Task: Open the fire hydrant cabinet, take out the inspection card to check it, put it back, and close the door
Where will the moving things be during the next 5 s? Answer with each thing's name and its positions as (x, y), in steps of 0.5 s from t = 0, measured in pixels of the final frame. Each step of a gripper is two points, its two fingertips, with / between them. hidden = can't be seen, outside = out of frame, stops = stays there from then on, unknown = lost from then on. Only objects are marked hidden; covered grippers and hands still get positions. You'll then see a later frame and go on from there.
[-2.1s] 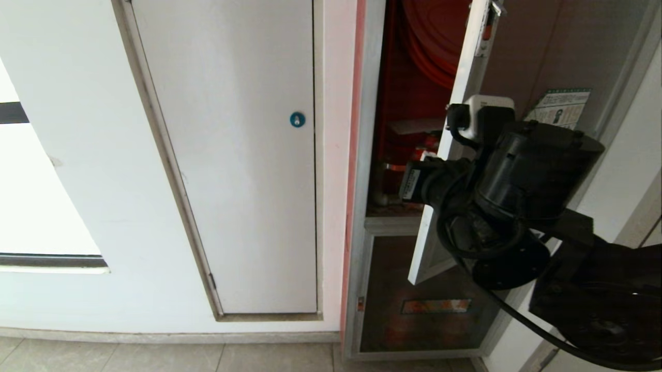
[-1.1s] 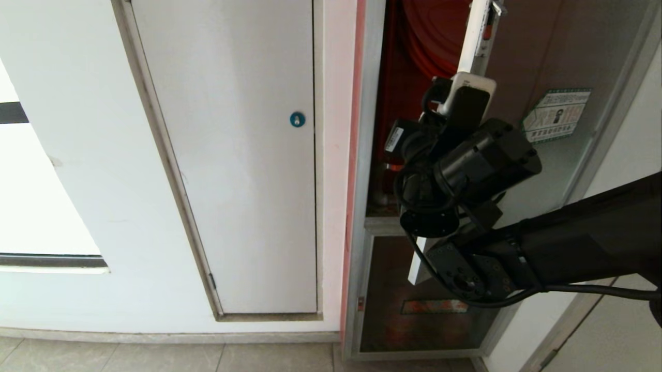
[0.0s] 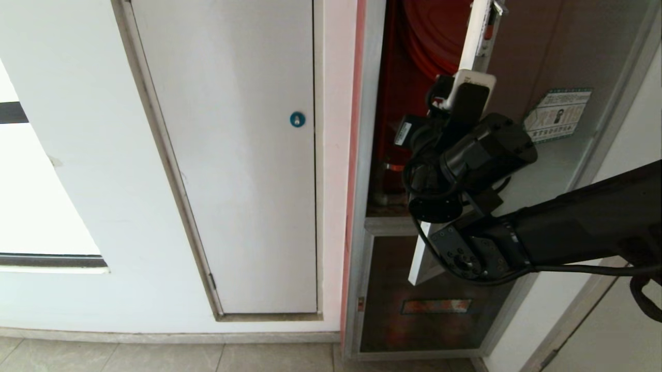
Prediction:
metal-framed glass cabinet door: (540, 95) (557, 103) (574, 111) (591, 120) (619, 138) (632, 148) (639, 150) (640, 147) (640, 143) (639, 139) (638, 137)
robot's right gripper: (444, 106)/(445, 106) (456, 103)/(457, 104) (489, 105)/(490, 106) (556, 102)/(558, 103) (625, 96)/(627, 97) (648, 116)/(650, 117) outside outside outside outside outside

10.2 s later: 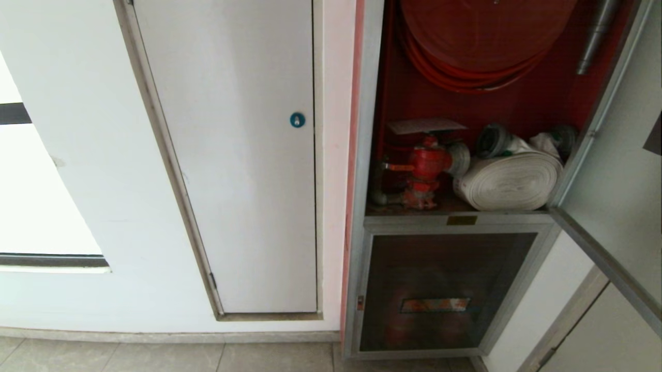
metal-framed glass cabinet door: (636, 132) (636, 132) (642, 146) (649, 185) (652, 217) hidden hidden hidden hidden hidden hidden
inspection card in plastic sleeve: (428, 126) (428, 126) (432, 129) (443, 137) (464, 151) (492, 169) (520, 187) (535, 196) stops

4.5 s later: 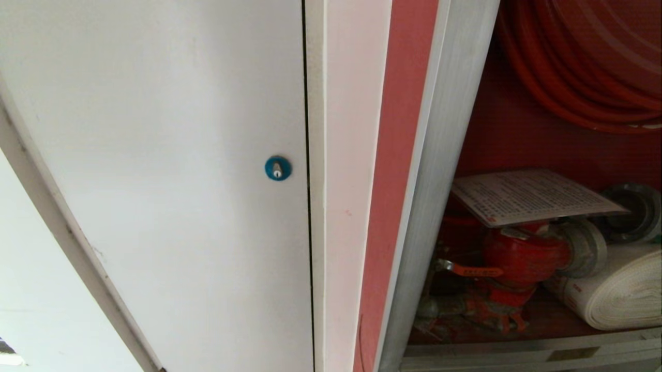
robot's right gripper: outside outside (654, 313)/(655, 311) (625, 283)/(626, 281) (548, 240)/(549, 239) (507, 223)/(508, 222) (511, 223)/(511, 221) (532, 244)/(532, 242) (534, 258)/(545, 215) (509, 246)/(525, 182) (491, 240)/(504, 173)

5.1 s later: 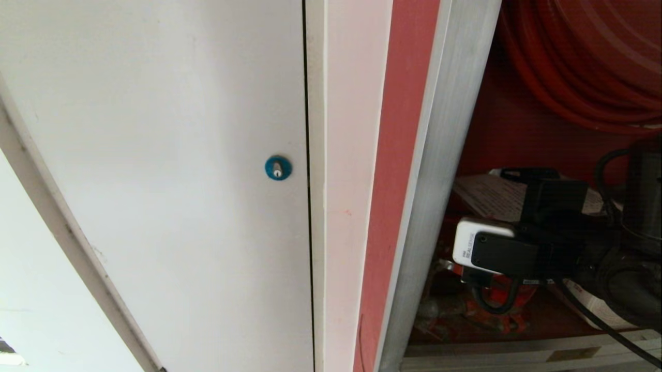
inspection card in plastic sleeve: (535, 196) (535, 196) (535, 195) (540, 191) (555, 180) (571, 168) (607, 138) (636, 130) (639, 160) (626, 201) (602, 214)
robot's right gripper: (489, 238)/(502, 171) (490, 233)/(503, 166) (488, 208)/(495, 179) (496, 197)/(496, 195) (524, 186)/(525, 184) (579, 168)/(581, 166) (645, 139)/(647, 135) outside outside outside outside

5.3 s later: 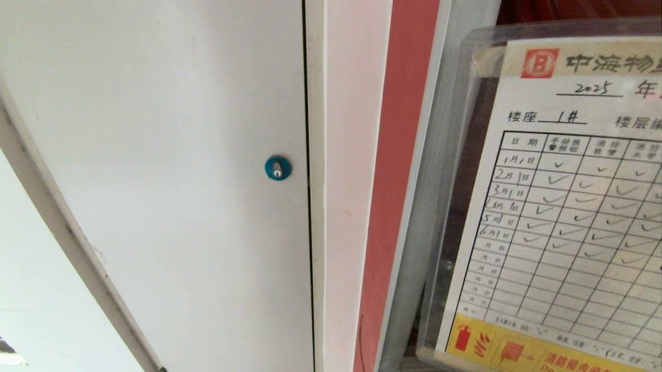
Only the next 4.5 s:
inspection card in plastic sleeve: (592, 217) (556, 212) (513, 212) (470, 210) (426, 203) (383, 196) (346, 192) (347, 199) (393, 194) (502, 208)
robot's right gripper: outside outside outside (620, 24)/(611, 26) (512, 47)/(508, 48) (420, 40)/(419, 42) (395, 56)/(395, 57) (387, 71)/(388, 72) (435, 73)/(434, 74) (597, 72)/(593, 72)

